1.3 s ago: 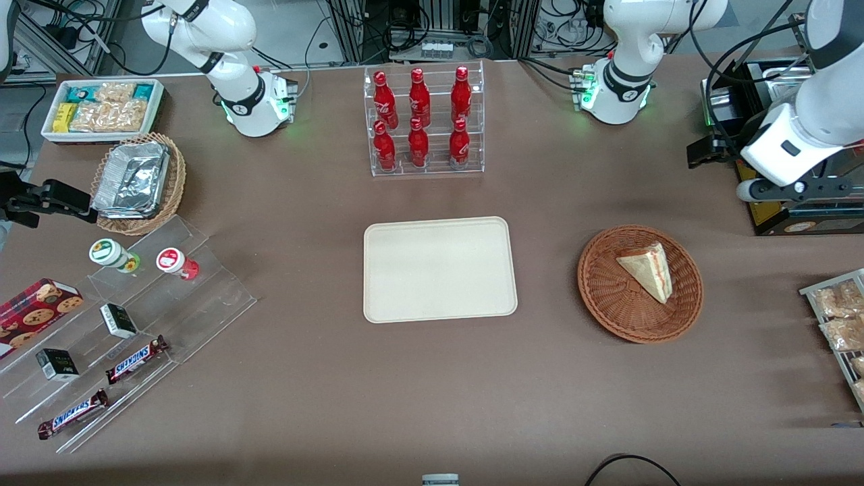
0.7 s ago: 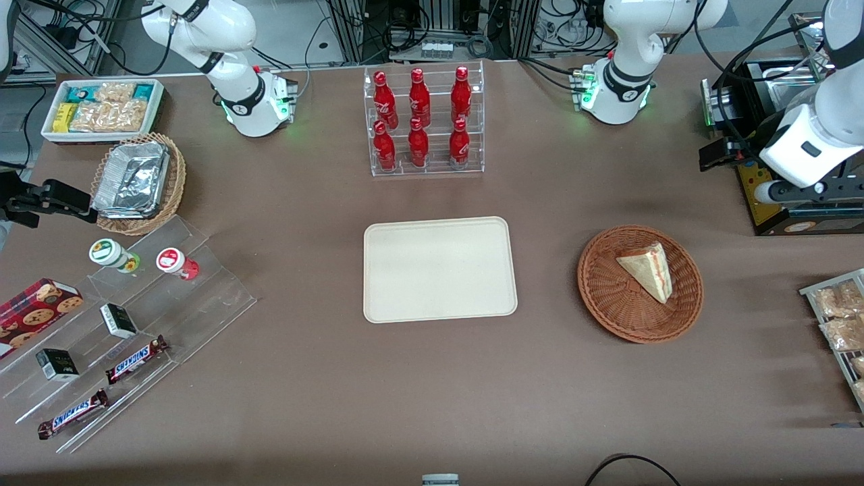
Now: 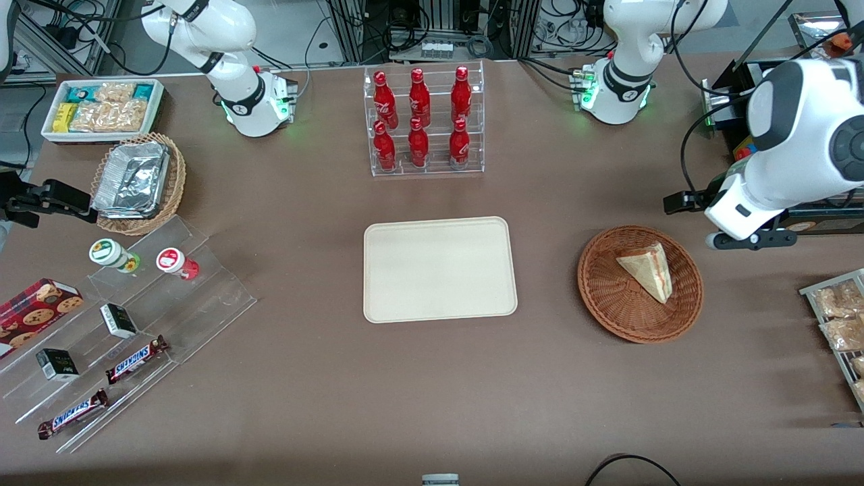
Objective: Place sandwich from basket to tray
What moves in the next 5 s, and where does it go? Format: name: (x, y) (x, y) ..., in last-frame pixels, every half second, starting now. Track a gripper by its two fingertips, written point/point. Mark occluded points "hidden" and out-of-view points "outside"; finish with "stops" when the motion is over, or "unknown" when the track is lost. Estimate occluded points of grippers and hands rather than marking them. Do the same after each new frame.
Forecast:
triangular sandwich: (649, 270) (649, 270) (649, 270) (650, 271) (651, 273) (652, 272) (653, 263) (615, 259) (560, 257) (512, 259) (465, 261)
gripper: (669, 210)/(715, 207) (661, 229)/(701, 216) (654, 252)/(684, 229) (646, 258)/(674, 235) (638, 269)/(664, 246) (638, 267)/(655, 252) (647, 254)/(655, 247) (619, 242)/(625, 239) (547, 235)/(553, 234) (482, 237)/(488, 236) (438, 238)/(444, 238)

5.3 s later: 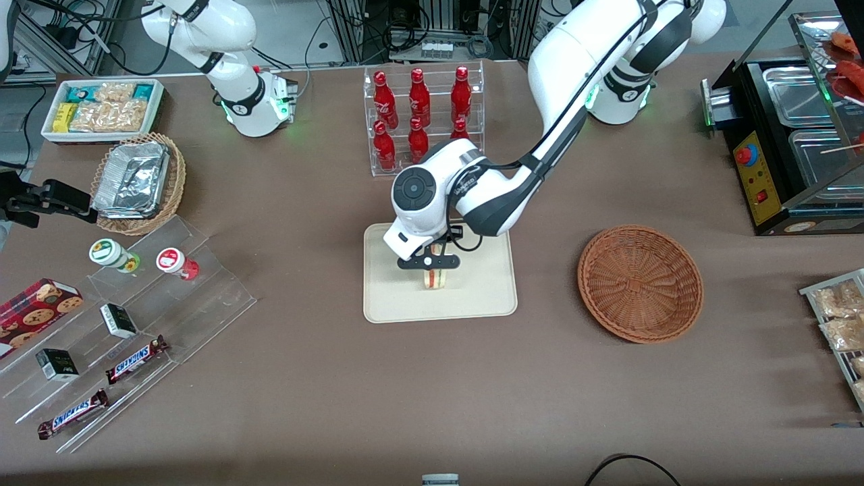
gripper: (433, 243)/(439, 243) (436, 251)/(442, 251) (434, 256)/(440, 255) (432, 258)/(440, 257) (420, 260)/(451, 255) (412, 255)/(449, 250) (416, 242)/(457, 240) (464, 242)/(509, 239) (539, 251)/(586, 253) (621, 244)/(670, 248) (687, 188)/(738, 191)

